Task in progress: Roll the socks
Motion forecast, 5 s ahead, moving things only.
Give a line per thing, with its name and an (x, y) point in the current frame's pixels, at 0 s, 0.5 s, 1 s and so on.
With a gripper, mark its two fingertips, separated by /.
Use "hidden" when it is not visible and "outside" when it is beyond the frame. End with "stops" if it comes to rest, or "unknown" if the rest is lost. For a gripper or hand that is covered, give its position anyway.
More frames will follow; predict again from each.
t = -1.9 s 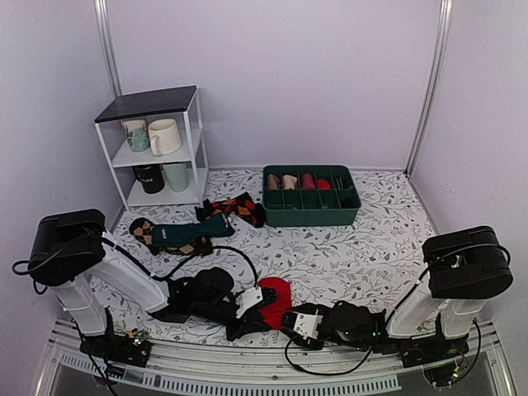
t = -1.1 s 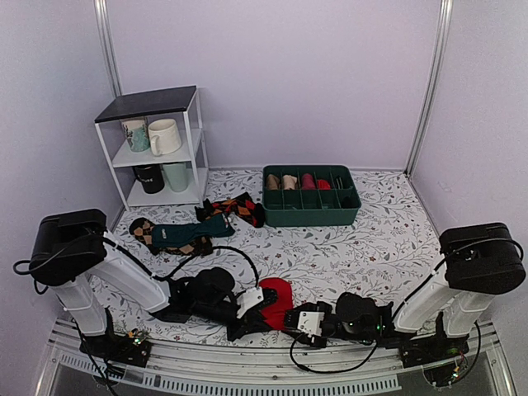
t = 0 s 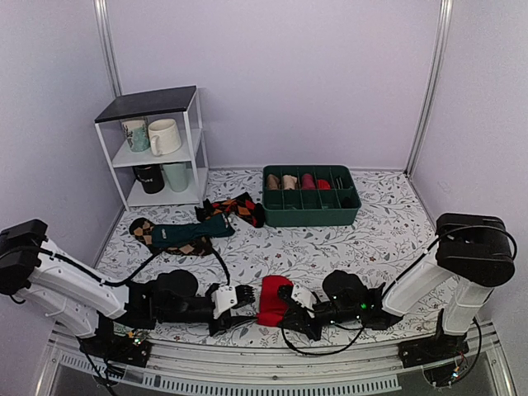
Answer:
robot's left gripper: (254, 302)/(257, 318) (257, 314)/(258, 332) (265, 315)/(265, 326) (262, 311)/(263, 329) (265, 317)/(265, 325) (269, 323)/(270, 324) (274, 324)/(275, 326) (276, 325)/(276, 327) (276, 325)/(277, 327) (259, 311)/(262, 327) (263, 312)/(264, 332)
robot's right gripper: (279, 324)/(280, 321) (276, 326)/(277, 324) (278, 326)/(278, 324) (277, 326)/(278, 324) (277, 326)/(278, 325) (285, 325)/(287, 315) (291, 332)/(293, 312) (288, 331)/(289, 312) (287, 326)/(288, 319) (284, 327)/(285, 322) (280, 331)/(280, 328)

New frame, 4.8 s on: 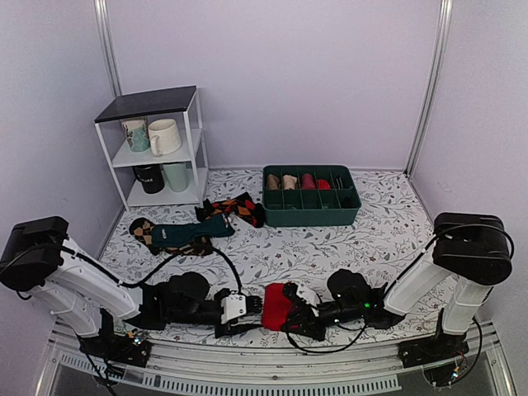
red sock pair: (278, 307) (276, 309) (275, 310) (275, 310) (275, 310) (275, 310) (274, 308) (270, 313) stops
robot's left gripper: (261, 307)/(262, 326) (266, 315)/(266, 333) (268, 323)/(268, 327) (268, 327)/(268, 328) (270, 325)/(270, 326) (270, 326)/(271, 326) (266, 320)/(268, 329) (251, 315)/(252, 331) (266, 320)/(266, 337) (268, 328)/(268, 332) (268, 327)/(268, 330)
robot's right gripper: (283, 330)/(283, 326) (279, 332)/(280, 329) (279, 332)/(280, 329) (287, 326)/(291, 314) (291, 334)/(292, 313) (283, 335)/(283, 316) (279, 326)/(280, 320) (276, 329)/(277, 325) (274, 332)/(274, 329) (275, 333)/(275, 330) (293, 325)/(296, 312)

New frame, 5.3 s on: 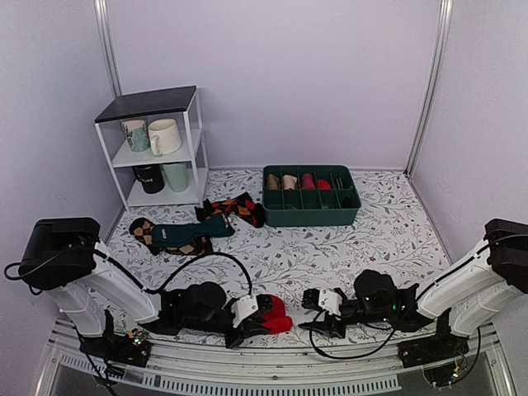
robot's left gripper: (267, 326)/(268, 329) (267, 325)/(268, 328) (267, 325)/(268, 328) (264, 322)/(266, 328) (251, 313)/(253, 332) (254, 316)/(257, 335) (257, 317)/(261, 334) (261, 328)/(261, 330) (260, 325)/(261, 326) stops
robot's right gripper: (299, 326)/(302, 307) (282, 330)/(282, 310) (278, 333)/(277, 316) (274, 325)/(274, 323) (271, 321)/(272, 319) (272, 323)/(273, 322) (272, 325)/(273, 324) (273, 326)/(274, 323) (289, 320)/(292, 306) (282, 328)/(281, 307) (276, 329)/(275, 315)

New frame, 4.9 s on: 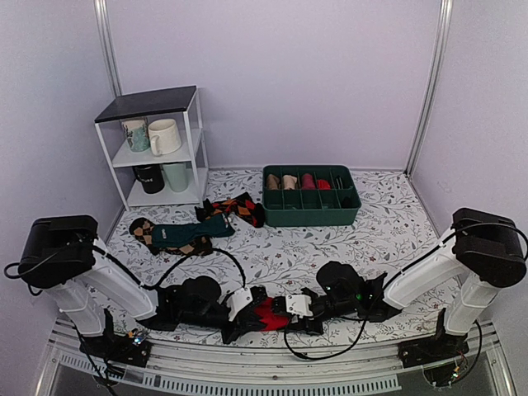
robot's left gripper: (263, 323)/(264, 324) (248, 311)/(252, 326) (245, 313)/(249, 331) (258, 314)/(261, 330) (250, 310)/(255, 329) (253, 312)/(258, 329) (258, 320)/(259, 322) (264, 319)/(265, 320) (266, 319)/(267, 320) (264, 316)/(266, 322) (247, 307)/(251, 325)
robot's right gripper: (277, 330)/(275, 314) (269, 320)/(269, 319) (270, 317)/(270, 316) (270, 317)/(270, 316) (270, 317)/(270, 317) (270, 317)/(270, 317) (271, 318)/(272, 313) (291, 315)/(294, 298) (281, 324)/(282, 306) (279, 319)/(279, 315) (277, 318)/(277, 316)

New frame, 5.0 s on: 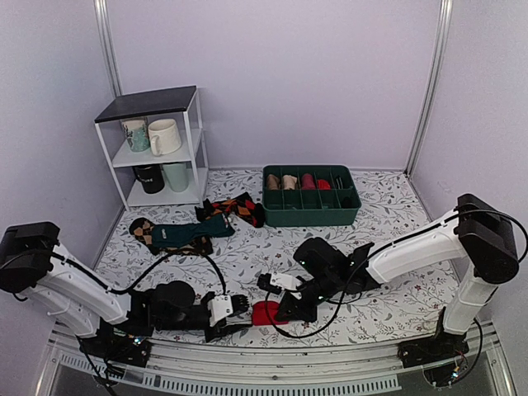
robot's left gripper: (248, 308)/(251, 325) (259, 314)/(261, 327) (261, 320)/(261, 322) (265, 321)/(265, 322) (267, 321)/(267, 322) (267, 322)/(268, 323) (263, 313)/(266, 325) (258, 310)/(260, 327) (256, 307)/(260, 324) (250, 306)/(254, 323) (255, 312)/(257, 324)
robot's right gripper: (277, 318)/(277, 316) (276, 320)/(276, 318) (277, 322)/(280, 311) (287, 329)/(287, 308) (284, 326)/(283, 307) (282, 326)/(283, 314) (275, 322)/(276, 318) (272, 320)/(273, 317) stops

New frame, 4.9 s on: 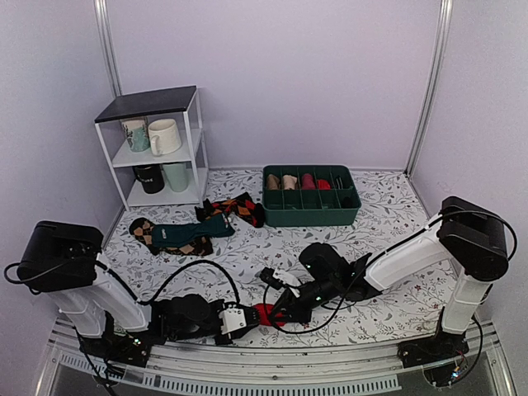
red sock pair: (271, 315) (271, 315) (275, 314) (279, 314) (283, 314) (285, 315) (286, 317) (292, 295) (322, 184) (341, 178) (348, 186)
robot's left gripper: (254, 310)/(257, 324) (257, 318)/(257, 319) (266, 318)/(266, 319) (272, 318)/(273, 319) (273, 318)/(273, 319) (273, 319)/(273, 319) (273, 319)/(274, 320) (249, 279)/(259, 307) (219, 240)/(239, 269) (231, 236)/(248, 266) (234, 241)/(249, 271)
robot's right gripper: (271, 320)/(272, 317) (271, 320)/(272, 317) (276, 318)/(282, 305) (289, 305)/(294, 285) (289, 318)/(292, 300) (286, 322)/(289, 308) (287, 319)/(287, 318) (292, 298)/(293, 297) (328, 173)/(331, 173) (347, 176)/(350, 176) (352, 186)/(355, 185)

